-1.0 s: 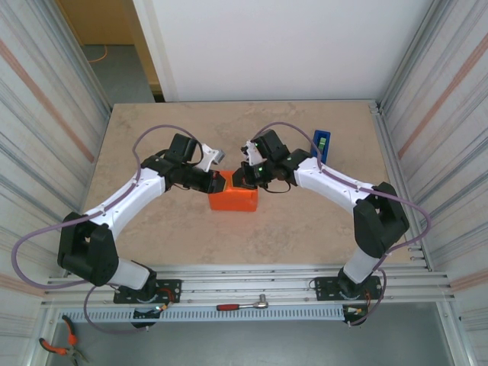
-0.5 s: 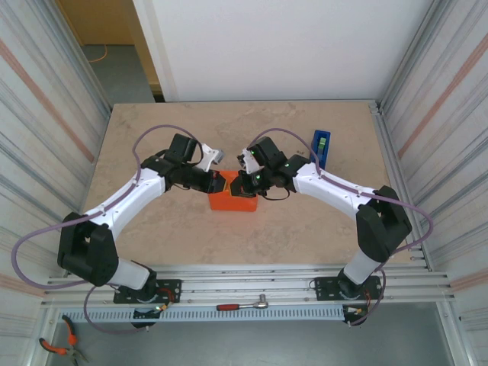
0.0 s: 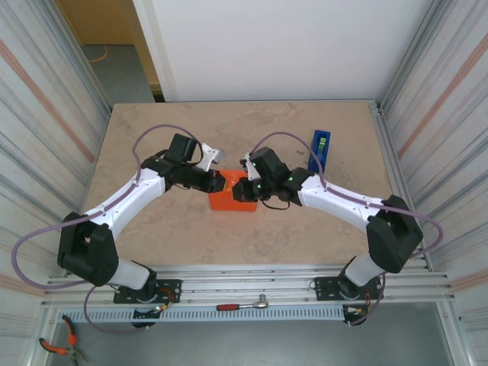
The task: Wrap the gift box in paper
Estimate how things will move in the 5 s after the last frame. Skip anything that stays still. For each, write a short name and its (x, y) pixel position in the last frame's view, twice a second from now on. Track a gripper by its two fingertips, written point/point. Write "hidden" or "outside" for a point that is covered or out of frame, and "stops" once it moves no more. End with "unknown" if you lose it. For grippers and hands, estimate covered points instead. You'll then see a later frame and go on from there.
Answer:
robot's left gripper: (226, 186)/(227, 186) (227, 185)/(227, 186) (227, 185)/(227, 186) (227, 185)/(227, 186) (226, 186)/(227, 186) (226, 186)/(227, 186) (226, 186)/(227, 186) (226, 186)/(227, 186) (226, 186)/(227, 186) (224, 187)/(228, 188) (203, 172)/(220, 176)
robot's right gripper: (233, 194)/(233, 194) (240, 196)/(240, 196) (240, 192)/(241, 192) (238, 160)/(238, 160) (230, 170)/(231, 170) (230, 173)/(231, 173) (232, 185)/(233, 185) (234, 194)/(234, 194) (235, 197)/(235, 197) (236, 189)/(236, 189) (247, 198)/(251, 198)

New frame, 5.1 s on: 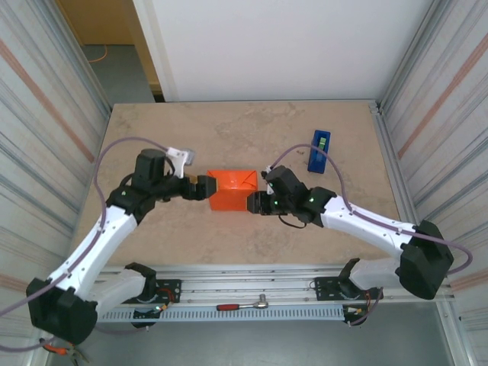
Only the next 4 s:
orange wrapped gift box: (232, 190) (232, 190) (232, 189) (233, 180) (232, 162) stops
robot's left gripper: (198, 179)/(217, 183) (192, 211)/(212, 210) (197, 205)/(217, 205) (200, 182)/(220, 179) (164, 151)/(187, 146) (142, 166)/(168, 166) (152, 171)/(177, 174) stops
robot's right gripper: (249, 203)/(258, 203) (248, 214)/(262, 213) (250, 209)/(257, 209) (252, 176)/(264, 178) (298, 145)/(323, 153) (343, 171)/(368, 181) (338, 170)/(363, 178) (327, 174)/(352, 178) (329, 167)/(354, 171)

